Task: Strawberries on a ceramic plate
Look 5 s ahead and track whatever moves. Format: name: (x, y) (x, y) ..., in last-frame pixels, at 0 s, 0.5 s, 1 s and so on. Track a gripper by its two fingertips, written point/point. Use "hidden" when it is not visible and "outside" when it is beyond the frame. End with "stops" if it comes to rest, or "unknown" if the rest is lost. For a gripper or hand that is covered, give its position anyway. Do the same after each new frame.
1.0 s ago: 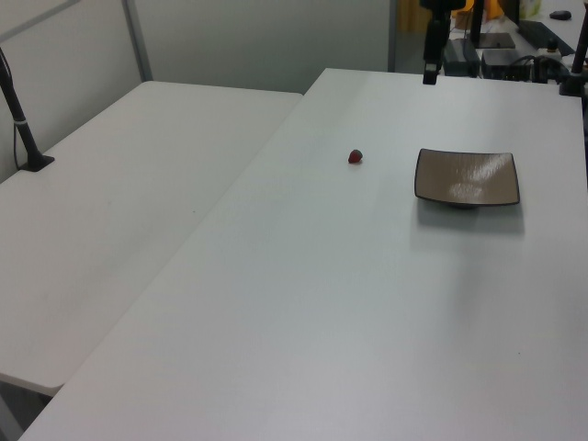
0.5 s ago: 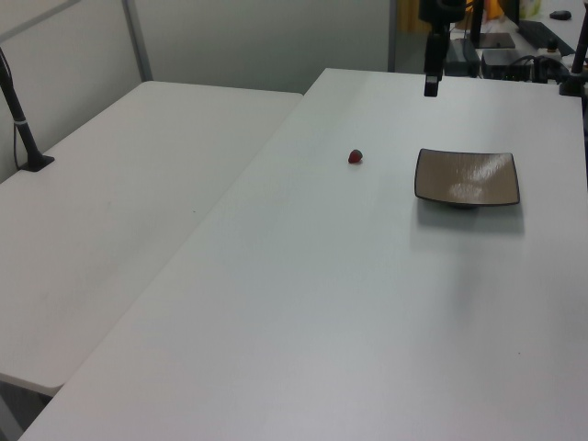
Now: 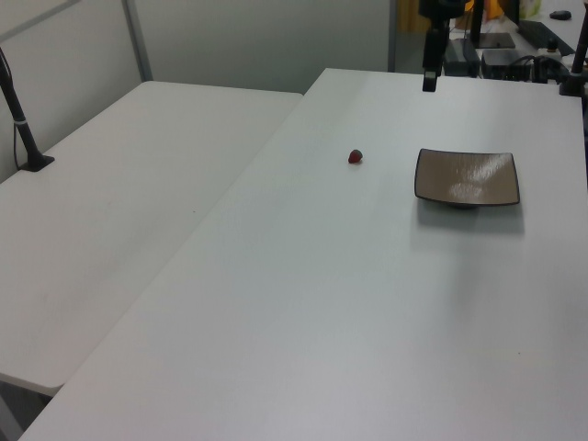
red strawberry: (355, 157) (355, 157) (355, 157) (355, 157) (355, 157) (355, 157) (355, 156) (357, 143) (392, 119) (441, 126) (466, 157)
gripper: (435, 76)/(430, 90) (424, 70)/(412, 83) (390, 87)/(374, 100) (371, 109)/(354, 123) (364, 127)/(347, 142) (362, 142)/(346, 157) (356, 152)/(350, 157) (357, 140)/(351, 145) (390, 114)/(385, 119) (439, 122)/(436, 126) (461, 154)/(459, 159)

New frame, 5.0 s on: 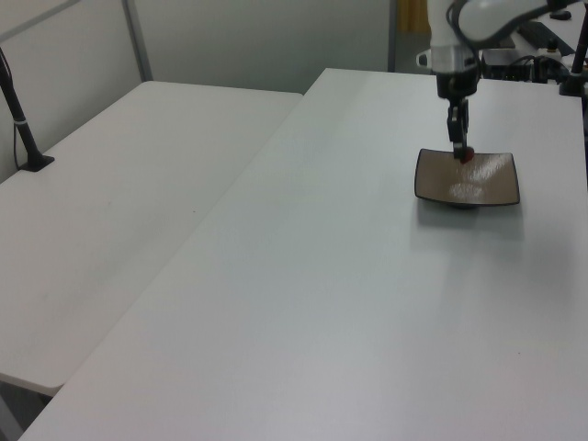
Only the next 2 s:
red strawberry: (467, 155) (463, 181) (458, 190) (453, 185) (464, 191)
gripper: (461, 151)/(460, 157) (456, 172)/(455, 178) (453, 153)/(451, 169) (443, 90)/(440, 104) (446, 62)/(438, 75)

